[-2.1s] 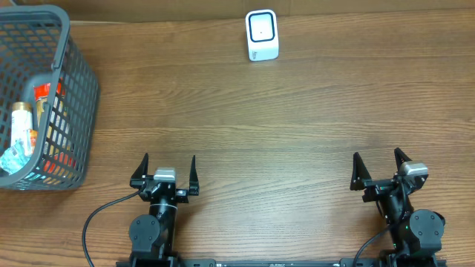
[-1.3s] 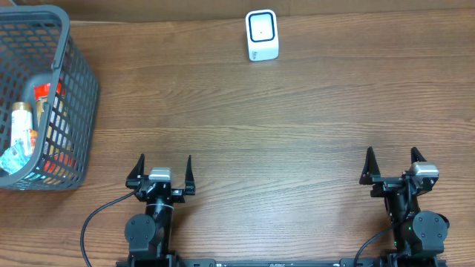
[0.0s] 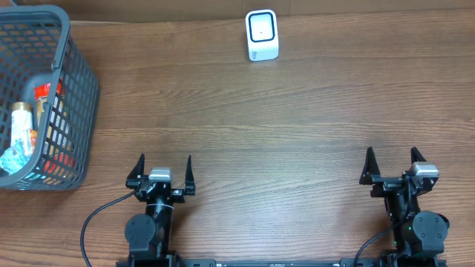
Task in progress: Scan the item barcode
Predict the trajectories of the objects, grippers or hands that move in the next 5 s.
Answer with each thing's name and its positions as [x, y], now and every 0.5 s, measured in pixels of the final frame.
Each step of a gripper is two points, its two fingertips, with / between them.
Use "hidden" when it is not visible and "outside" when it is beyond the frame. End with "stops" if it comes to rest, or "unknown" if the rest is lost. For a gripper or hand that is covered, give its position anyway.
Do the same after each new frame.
robot's left gripper: [145, 156]/[185, 157] [145, 156]/[185, 157] [145, 156]/[185, 157] [145, 156]/[185, 157] [145, 156]/[185, 157] [145, 156]/[185, 157] [145, 156]/[185, 157] [145, 156]/[185, 157] [151, 153]/[191, 157] [167, 165]/[203, 172] [145, 155]/[190, 162]

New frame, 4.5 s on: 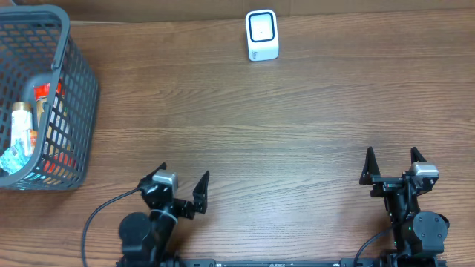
robot's left gripper: [167, 165]/[203, 172] [145, 155]/[190, 162] [147, 83]/[188, 80] [50, 66]/[93, 47] outside/[4, 68] [7, 119]/[46, 102] [49, 140]/[81, 127] [44, 136]/[75, 123] [34, 125]/[66, 109] [43, 134]/[74, 119] [56, 128]/[58, 128]

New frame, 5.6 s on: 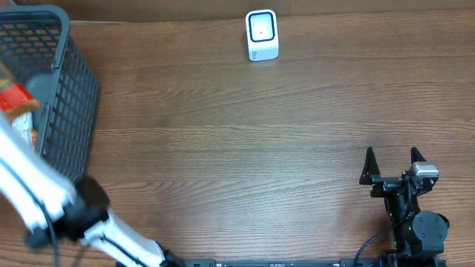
spaghetti pack with orange ends: [0, 68] [62, 76] [171, 74] [221, 121] [249, 153] [249, 155] [251, 157] stops
robot's left gripper: outside [42, 50]/[44, 49] [172, 70]/[174, 70] [243, 121]/[245, 121] [248, 151]/[250, 151] [247, 152]/[248, 151] [242, 153]/[254, 151] [239, 136]/[267, 134] [236, 141]/[262, 142] [207, 117]/[246, 117] [34, 71]/[82, 42]

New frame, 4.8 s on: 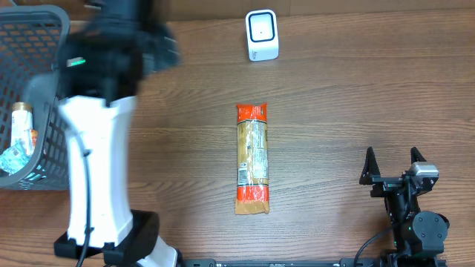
small orange packet: [32, 141] [32, 141] [32, 141] hidden [32, 141] hidden [33, 135] [43, 132] [51, 125] stops
teal packet: [14, 158] hidden hidden hidden hidden hidden hidden [43, 156] [54, 155] stops
robot's left gripper: [116, 63]/[165, 49] outside/[12, 80] outside/[21, 129] [14, 183]/[39, 154] [20, 182]/[44, 156] [16, 175]/[41, 149] [21, 171]/[44, 147] [36, 156]/[39, 153] [38, 147]/[47, 137] [33, 132]/[54, 103] [43, 119]/[65, 92]

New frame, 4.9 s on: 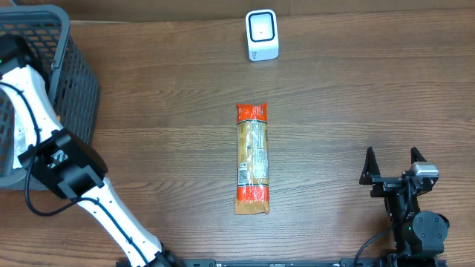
small orange packet: [51, 125] [51, 125] hidden hidden hidden hidden hidden [58, 152] [56, 155] stops
teal packet: [54, 155] [54, 155] [54, 155] [55, 155] [57, 155] [59, 156] [61, 156] stops
robot's left gripper: [44, 119]/[66, 93] [35, 126]/[57, 100] [39, 143]/[59, 117] [47, 135]/[52, 128] [33, 133]/[41, 125] [46, 150]/[56, 142] [45, 167]/[61, 154] [43, 173]/[71, 148] [36, 169]/[62, 142] [42, 176]/[64, 149] [49, 171]/[62, 155]

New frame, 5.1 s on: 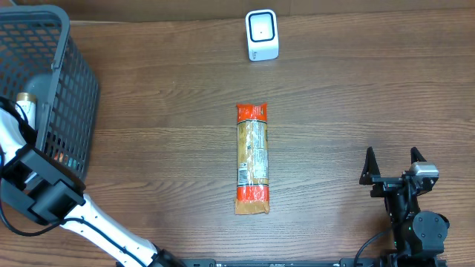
small orange packet: [58, 158] [31, 141] [42, 141] [49, 134] [49, 135] [50, 136] [50, 139] [51, 152] hidden hidden hidden
robot's left gripper: [49, 172]/[63, 156] outside/[7, 118] [27, 159]/[45, 137] [29, 149]/[48, 120] [30, 147]/[41, 122] [45, 147]/[51, 131] [46, 143]/[47, 141] [47, 157]/[49, 153] [45, 181]/[63, 151] [49, 183]/[67, 154] [59, 168]/[60, 167]

